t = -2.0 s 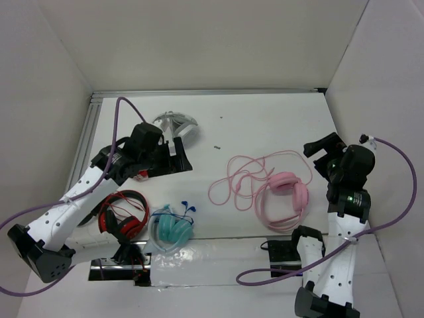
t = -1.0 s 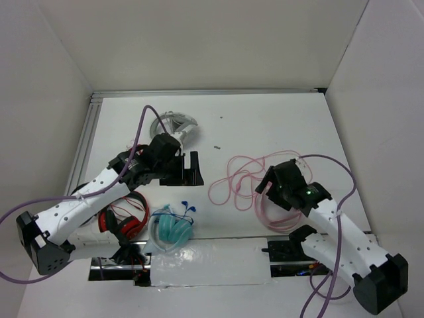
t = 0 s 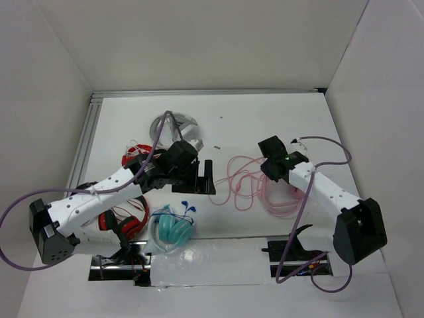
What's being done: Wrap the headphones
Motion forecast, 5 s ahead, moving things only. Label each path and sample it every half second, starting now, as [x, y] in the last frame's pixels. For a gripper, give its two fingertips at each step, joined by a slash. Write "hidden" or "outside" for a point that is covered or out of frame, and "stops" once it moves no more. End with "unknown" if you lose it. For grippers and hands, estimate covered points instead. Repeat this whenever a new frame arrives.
pink headphones with cable: [282, 187] [270, 152] [268, 150] [266, 150] [269, 152] [235, 140] [244, 97] [242, 75] [239, 60] [233, 42] [241, 58]
robot's left gripper: [193, 191]/[215, 192] [233, 172]/[256, 174] [239, 159]/[263, 157] [246, 156]/[259, 155] [245, 159]/[246, 159] [216, 144]/[217, 144] [216, 95]/[217, 96] [207, 76]/[209, 77] [198, 67]/[199, 68] [191, 50]/[193, 51] [198, 38]/[200, 38]
robot's right gripper: [267, 170]/[268, 172] [268, 133]/[269, 134] [266, 130]/[267, 131] [263, 127]/[263, 128] [259, 131]/[261, 133] [280, 109]/[299, 124] [272, 147]/[294, 152] [250, 159]/[272, 153] [232, 147]/[250, 139] [224, 146]/[227, 145] [217, 187]/[217, 187]

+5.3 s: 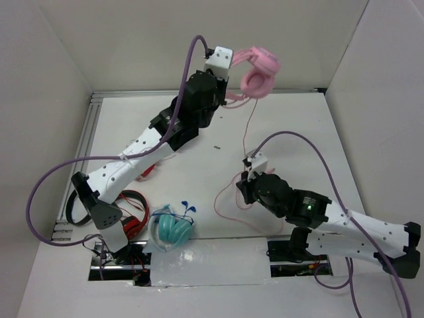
pink headphones with cable: [250, 76] [237, 124] [244, 163] [252, 183] [254, 161] [259, 144] [262, 130] [261, 110] [252, 99] [240, 90] [235, 100]
robot's left gripper: [219, 77]/[220, 78] [217, 121]/[218, 121] [224, 151]/[224, 152] [233, 168]/[233, 170] [230, 144]/[231, 145] [234, 131]/[234, 133] [228, 110]/[229, 111] [223, 91]/[224, 92] [212, 84]/[213, 85] [208, 69]/[209, 70] [207, 100]/[209, 100]
robot's right gripper: [237, 183]/[237, 183] [261, 155]/[261, 155] [292, 129]/[292, 129] [291, 117]/[291, 117] [256, 141]/[256, 141] [244, 151]/[246, 149] [238, 153]/[239, 152] [222, 170]/[223, 168] [213, 184]/[213, 184] [221, 196]/[221, 196] [248, 184]/[248, 184]

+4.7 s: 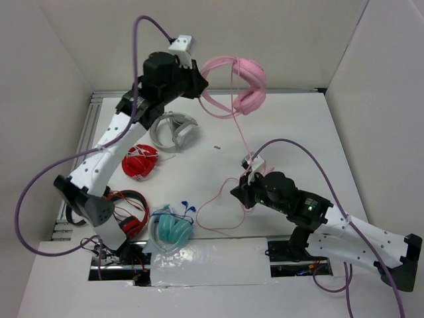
pink headphones with cable: [235, 86] [234, 103] [215, 69] [194, 50] [188, 74] [215, 120] [237, 161] [243, 161] [245, 167] [246, 158] [249, 137]
robot's left gripper: [206, 81]/[207, 82] [204, 101]/[205, 101] [185, 66]/[187, 66] [158, 48]/[160, 48] [160, 61]/[161, 61] [193, 115]/[195, 115] [219, 150]/[220, 151] [222, 149]/[222, 150] [226, 154]/[227, 156] [226, 133]/[226, 134] [224, 113]/[224, 114]
robot's right gripper: [231, 191]/[231, 191] [253, 182]/[253, 182] [237, 192]/[237, 192] [237, 185]/[237, 185] [244, 182]/[244, 182] [273, 133]/[273, 133] [279, 107]/[279, 107] [274, 102]/[274, 102] [255, 110]/[258, 108] [236, 129]/[238, 125] [224, 154]/[225, 150]

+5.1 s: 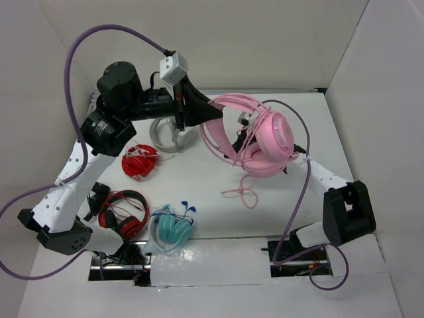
pink headphones with cable: [249, 135] [237, 89] [220, 73] [200, 97] [222, 128] [238, 156] [240, 170] [243, 188] [242, 150] [214, 122] [206, 110]
robot's left gripper: [223, 110]/[223, 112] [204, 75]/[205, 76] [190, 62]/[191, 62] [173, 87]/[175, 87] [207, 115]/[208, 115] [225, 143]/[226, 144] [225, 152]/[226, 153] [229, 162]/[229, 164] [217, 127]/[217, 128] [188, 111]/[189, 111] [175, 98]/[175, 98]
robot's right gripper: [224, 155]/[225, 152] [224, 183]/[224, 182] [225, 195]/[225, 195] [246, 163]/[246, 163] [260, 122]/[260, 122] [272, 112]/[275, 112] [289, 92]/[295, 92] [264, 89]/[267, 89] [265, 108]/[271, 108] [280, 116]/[301, 112] [237, 155]/[254, 142]

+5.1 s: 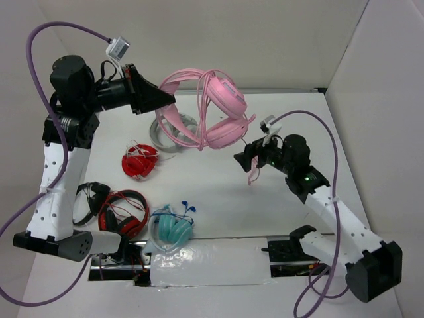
pink headphones with cable: [205, 109] [198, 100] [196, 92] [196, 90] [195, 99] [194, 97] [192, 86] [195, 103] [207, 120] [222, 139] [225, 153]
robot's left gripper: [174, 97]/[175, 98] [167, 89]/[167, 90] [165, 85]/[166, 85] [166, 87]/[167, 87] [166, 95]/[166, 95] [168, 88]/[168, 88] [162, 81]/[163, 80] [168, 102]/[169, 102] [184, 115]/[186, 115] [195, 134]/[196, 135] [201, 145]/[202, 145]
robot's right gripper: [235, 155]/[252, 143] [236, 159]/[236, 159] [214, 183]/[214, 183] [216, 163]/[216, 163] [231, 123]/[231, 123] [206, 163]/[206, 163] [201, 185]/[201, 185] [228, 162]/[228, 162] [254, 131]/[255, 130] [269, 108]/[273, 108] [274, 93]/[276, 93]

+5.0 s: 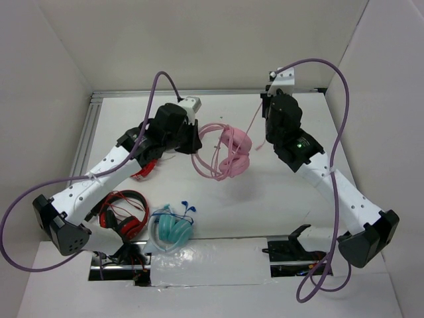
pink headphones with cable: [223, 151] [235, 168] [239, 170] [239, 153] [241, 132] [237, 122] [233, 120] [231, 121] [228, 123] [228, 125] [229, 127]
robot's left gripper: [200, 145]/[201, 145] [217, 159]/[218, 160] [224, 155]/[224, 156] [222, 141]/[223, 142] [215, 115]/[216, 116] [210, 107]/[211, 108] [204, 103]/[204, 104] [200, 103]/[200, 104] [195, 105]/[196, 106] stops
robot's right gripper: [273, 94]/[276, 94] [255, 91]/[259, 89] [240, 119]/[241, 116] [232, 144]/[231, 141] [224, 155]/[224, 155] [223, 148]/[223, 147] [242, 149]/[260, 143] [232, 167]/[247, 150] [217, 161]/[235, 144] [217, 154]/[231, 140] [218, 151]/[218, 151]

